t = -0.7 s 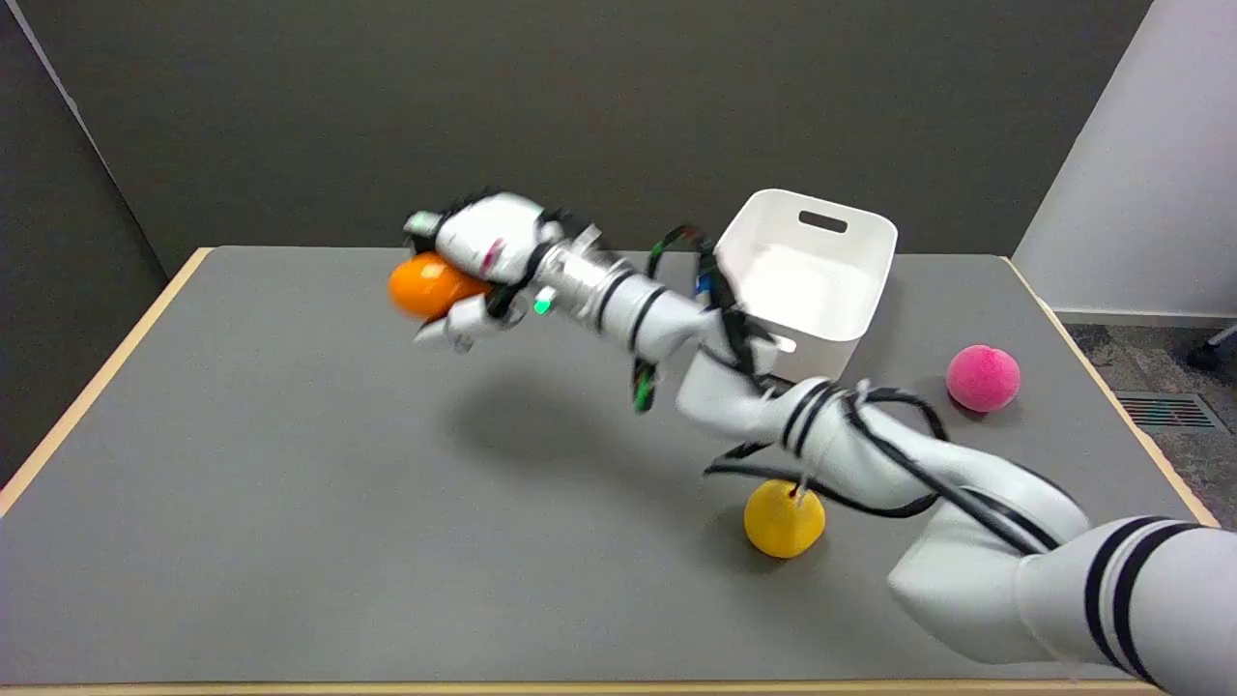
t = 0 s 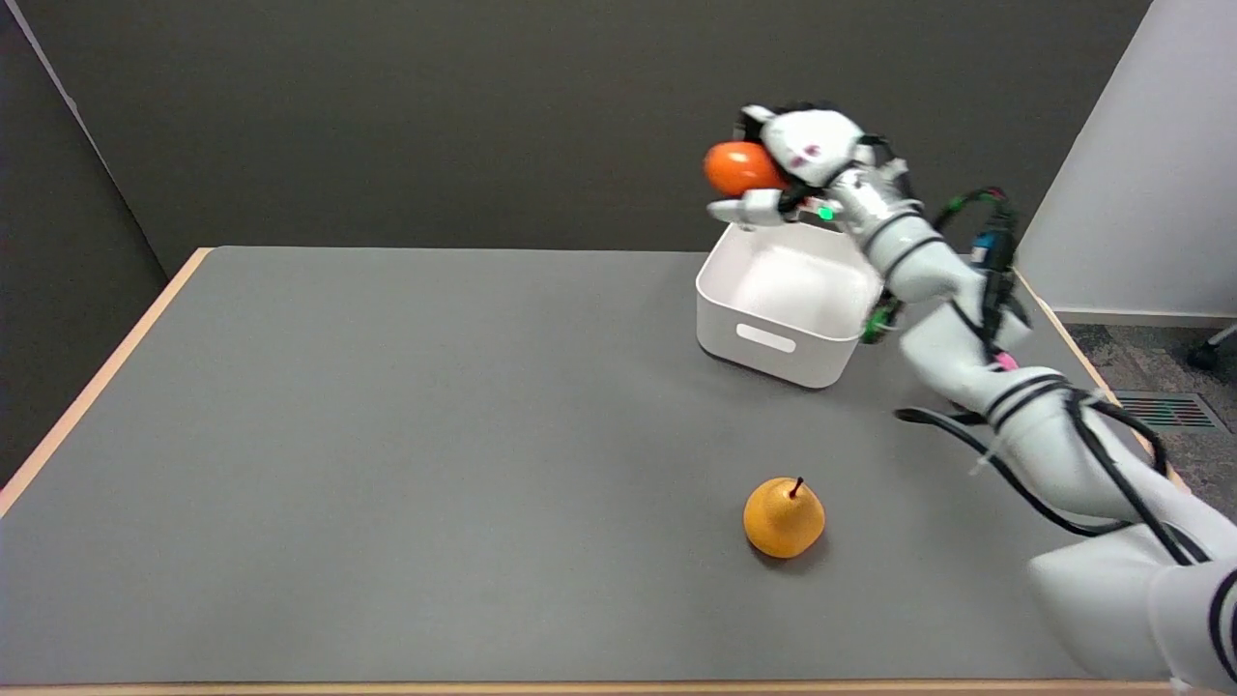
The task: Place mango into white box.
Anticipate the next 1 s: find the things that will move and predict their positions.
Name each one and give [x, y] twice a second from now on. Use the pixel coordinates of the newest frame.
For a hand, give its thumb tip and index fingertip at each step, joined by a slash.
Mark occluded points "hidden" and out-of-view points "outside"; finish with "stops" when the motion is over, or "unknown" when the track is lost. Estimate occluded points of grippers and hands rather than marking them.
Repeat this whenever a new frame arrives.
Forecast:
orange mango: [744, 168] [823, 201] [796, 275]
white robot hand: [709, 209]/[742, 126] [792, 236]/[821, 162] [785, 228]/[791, 137]

